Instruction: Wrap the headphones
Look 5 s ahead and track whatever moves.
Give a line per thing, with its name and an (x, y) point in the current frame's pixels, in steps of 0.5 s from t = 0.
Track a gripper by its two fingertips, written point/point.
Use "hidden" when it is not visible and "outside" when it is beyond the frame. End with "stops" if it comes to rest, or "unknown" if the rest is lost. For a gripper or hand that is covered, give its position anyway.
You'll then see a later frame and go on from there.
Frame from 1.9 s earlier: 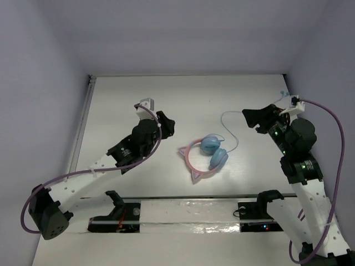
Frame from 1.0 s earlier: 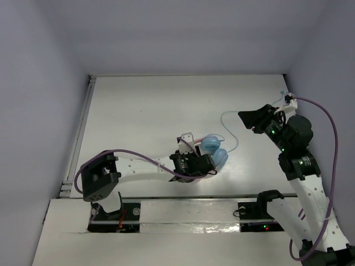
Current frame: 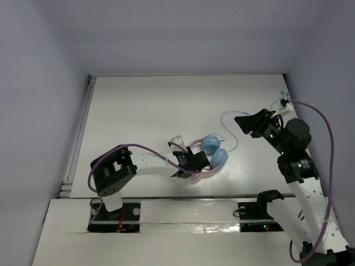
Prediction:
pink and blue cat-ear headphones: (205, 157) (207, 156) (197, 142) (189, 112) (184, 83) (179, 75) (174, 60) (157, 46) (154, 51) (151, 45) (137, 60)
robot's left gripper: (183, 167)/(192, 163) (188, 163)/(190, 162) (175, 154)/(177, 154) (151, 95)/(154, 95) (155, 78)/(158, 78) (151, 72)/(154, 72) (150, 54)/(152, 54) (133, 43)/(135, 43) (137, 47)/(138, 47) (136, 51)/(137, 50) (118, 75)/(120, 73)
robot's right gripper: (235, 117)/(241, 118) (235, 117)/(241, 118) (237, 117)/(237, 117) (217, 110)/(220, 108) (206, 115)/(212, 108) (197, 114)/(203, 108) (196, 111)/(200, 108) (194, 109)/(200, 105) (192, 109)/(195, 108) (181, 125)/(181, 125) (183, 143)/(183, 143)

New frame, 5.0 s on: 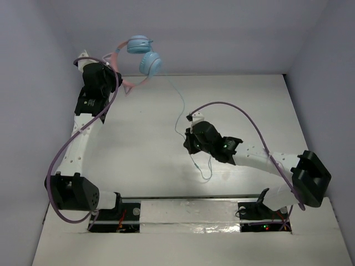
pink and blue cat-ear headphones: (136, 61) (129, 54) (133, 60) (161, 81) (182, 98) (195, 103) (191, 123) (194, 137) (181, 146) (185, 152) (186, 152)
robot's left gripper: (117, 75)/(119, 74) (110, 71)/(112, 69) (115, 75)/(117, 73) (139, 87)/(142, 86) (161, 100)/(164, 100) (174, 102)/(177, 102) (176, 118)/(178, 118) (172, 131)/(175, 131) (157, 138)/(160, 138) (164, 141)/(166, 142) (168, 140)/(170, 142)
robot's right gripper: (185, 144)/(185, 144) (197, 143)/(197, 143) (177, 161)/(177, 161) (180, 145)/(180, 145) (193, 125)/(193, 125) (160, 144)/(160, 144) (167, 127)/(167, 127) (190, 104)/(190, 104) (202, 96)/(202, 96) (205, 80)/(205, 80) (223, 77)/(223, 77)

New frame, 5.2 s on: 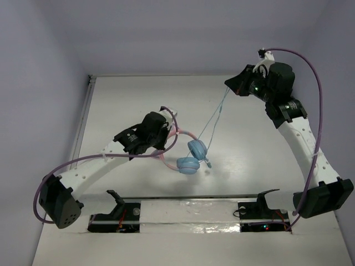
pink and blue cat-ear headphones: (185, 151) (190, 155) (192, 153) (202, 140) (193, 126) (186, 114) (184, 108) (184, 105) (183, 104) (181, 98) (178, 75)
robot's left gripper: (164, 140)/(166, 141) (173, 141)/(175, 143) (175, 136)/(177, 138) (182, 125)/(184, 126) (167, 112)/(169, 113) (164, 112)/(166, 113) (161, 99)/(163, 100) (161, 98)/(163, 98) (161, 95)/(163, 96) (158, 92)/(160, 93) (149, 72)/(152, 71)
robot's right gripper: (226, 81)/(226, 81) (228, 82)/(228, 82) (219, 98)/(219, 98) (211, 103)/(215, 104) (222, 96)/(231, 101) (231, 98)/(231, 98) (196, 126)/(201, 122) (180, 131)/(185, 126) (178, 133)/(182, 130) (182, 132)/(182, 132) (168, 143)/(168, 143)

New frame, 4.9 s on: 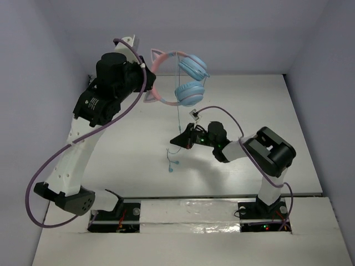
pink and blue cat-ear headphones: (180, 78) (171, 76) (167, 90) (166, 88) (165, 89) (164, 90) (172, 122) (177, 138) (180, 143) (187, 143) (190, 141)
robot's left gripper: (152, 75)/(155, 75) (141, 78)/(145, 77) (139, 92)/(142, 92) (138, 89)/(141, 89) (137, 90)/(140, 90) (136, 91)/(139, 91) (147, 115)/(150, 116) (151, 128)/(154, 129) (158, 133)/(161, 134) (165, 129)/(167, 131) (170, 126)/(172, 128)
robot's right gripper: (170, 141)/(170, 141) (164, 152)/(164, 152) (166, 160)/(165, 159) (169, 168)/(167, 166) (172, 171)/(170, 168) (173, 166)/(173, 166) (177, 132)/(177, 132) (190, 112)/(190, 112) (200, 106)/(200, 106) (206, 110)/(206, 110) (207, 108)/(211, 107)

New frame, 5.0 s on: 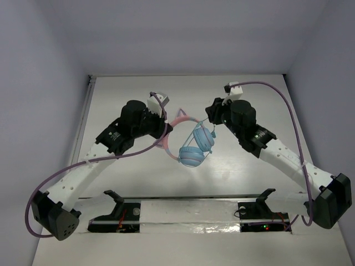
pink and blue cat-ear headphones: (190, 141) (184, 119) (185, 108) (183, 106) (183, 108) (182, 105) (180, 102) (180, 108) (178, 108) (175, 95) (175, 101)
robot's left gripper: (170, 126)/(172, 128) (165, 112)/(167, 112) (164, 99)/(166, 99) (162, 100)/(165, 100) (162, 102)/(165, 102) (161, 98)/(164, 98) (158, 101)/(160, 100) (158, 109)/(160, 108) (156, 112)/(159, 111) (152, 104)/(155, 102) (152, 109)/(154, 108)
robot's right gripper: (207, 108)/(211, 107) (205, 122)/(213, 122) (204, 124)/(206, 124) (191, 123)/(200, 119) (179, 127)/(184, 123) (179, 127)/(179, 127) (175, 140)/(175, 140) (172, 147)/(172, 147) (172, 140)/(172, 140) (170, 124)/(170, 124) (167, 120)/(167, 120)

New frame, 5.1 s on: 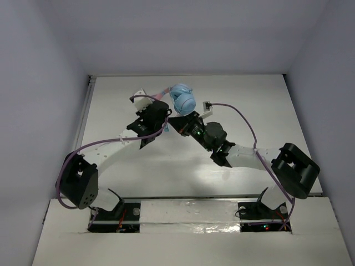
pink and blue cat-ear headphones: (175, 103) (176, 108) (179, 116) (180, 121) (183, 127) (186, 129) (189, 118) stops
robot's left gripper: (153, 111)/(155, 110) (155, 117)/(158, 115) (159, 123)/(162, 122) (158, 128)/(160, 127) (161, 128)/(163, 127) (162, 125)/(165, 125) (166, 115)/(169, 115) (170, 116)/(173, 116) (165, 110)/(177, 109) (143, 84)/(160, 78) (112, 116)/(128, 110)
robot's right gripper: (166, 119)/(166, 119) (171, 115)/(171, 116) (172, 110)/(172, 111) (170, 106)/(174, 112) (171, 97)/(176, 101) (222, 98)/(222, 98) (255, 123)/(257, 124) (242, 130)/(245, 131) (238, 126)/(250, 132) (267, 117)/(275, 123) (293, 120)/(296, 125)

